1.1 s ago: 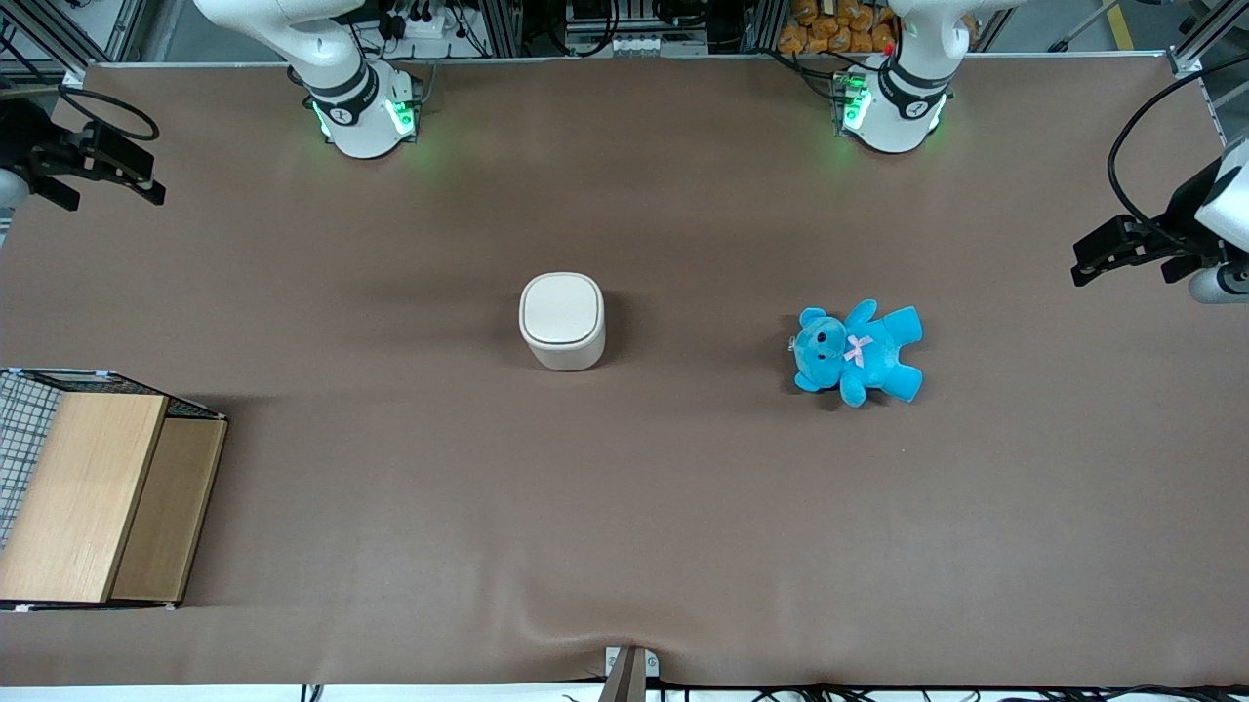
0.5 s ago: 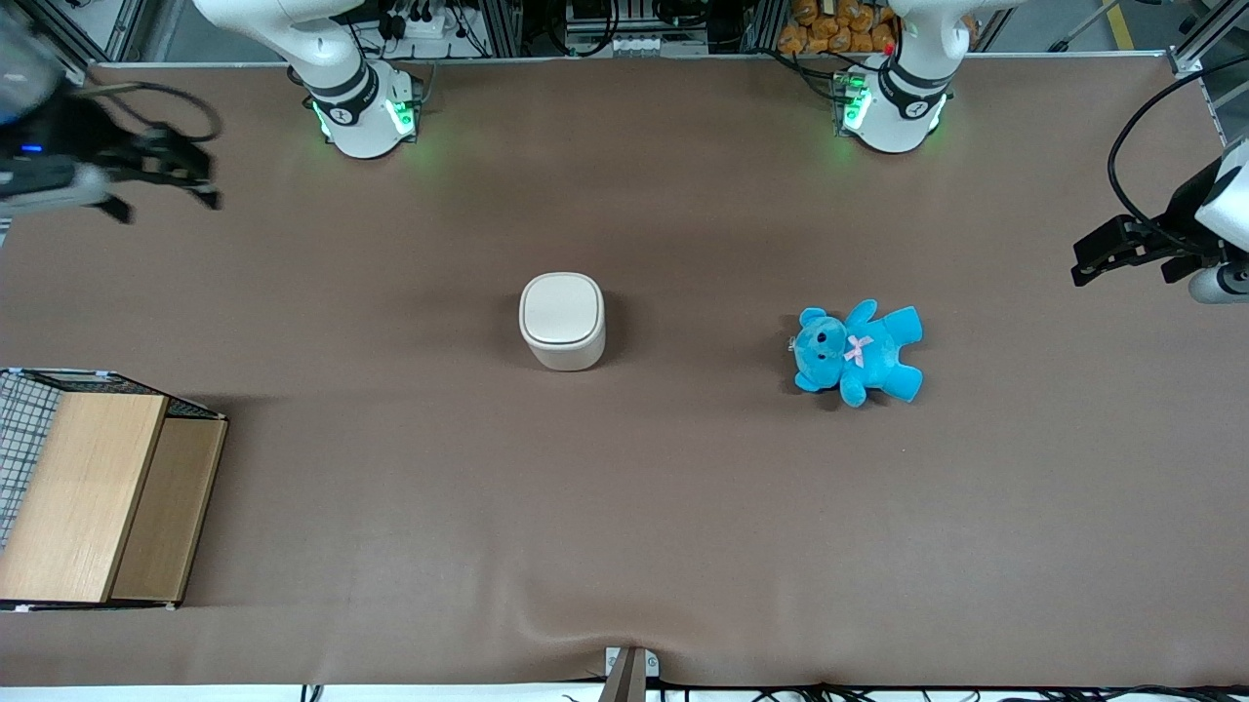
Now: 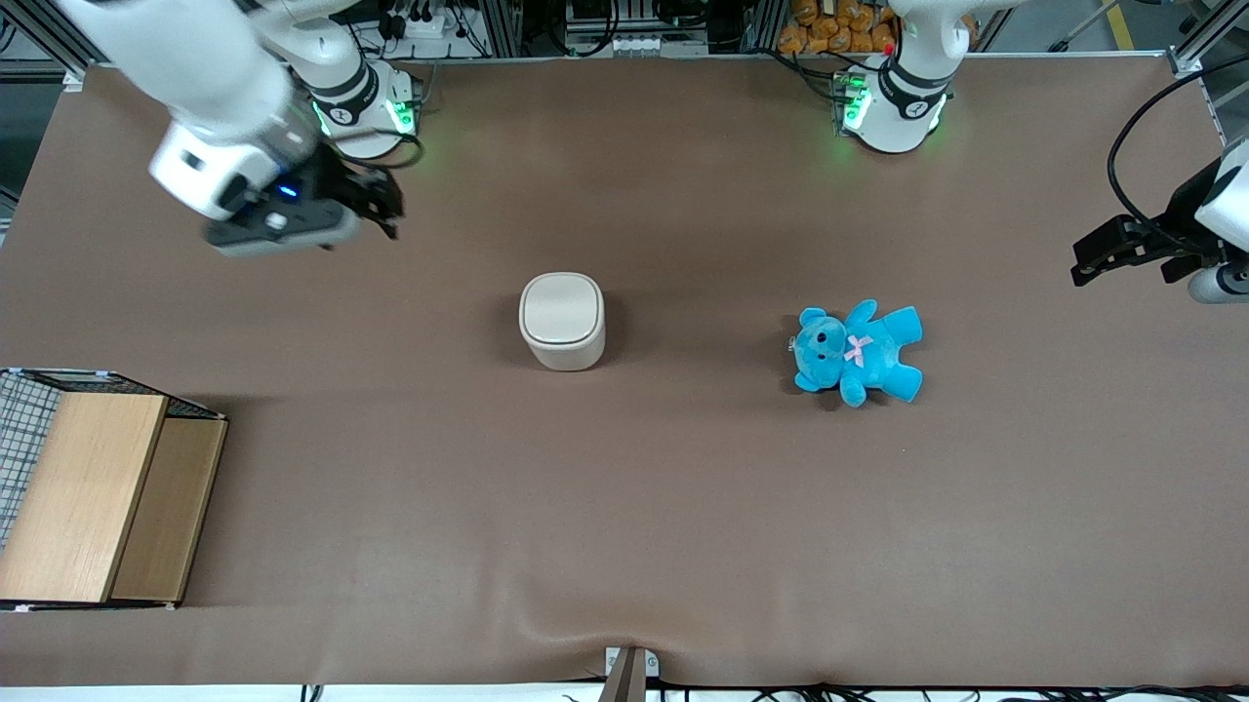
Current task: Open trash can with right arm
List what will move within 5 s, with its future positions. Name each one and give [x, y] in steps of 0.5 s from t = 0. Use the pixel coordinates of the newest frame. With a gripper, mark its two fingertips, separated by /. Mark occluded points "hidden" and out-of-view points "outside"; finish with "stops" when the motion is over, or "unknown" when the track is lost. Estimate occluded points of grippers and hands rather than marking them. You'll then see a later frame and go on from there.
gripper: [330, 243]/[393, 232] [469, 285]/[472, 285] [523, 300]/[524, 299] [534, 307]/[534, 307] [535, 311]/[536, 311] [518, 302]/[538, 301] [504, 330]/[543, 330] [444, 336]/[513, 335] [293, 287]/[373, 278] [152, 265]/[237, 253] [85, 248]/[169, 237]

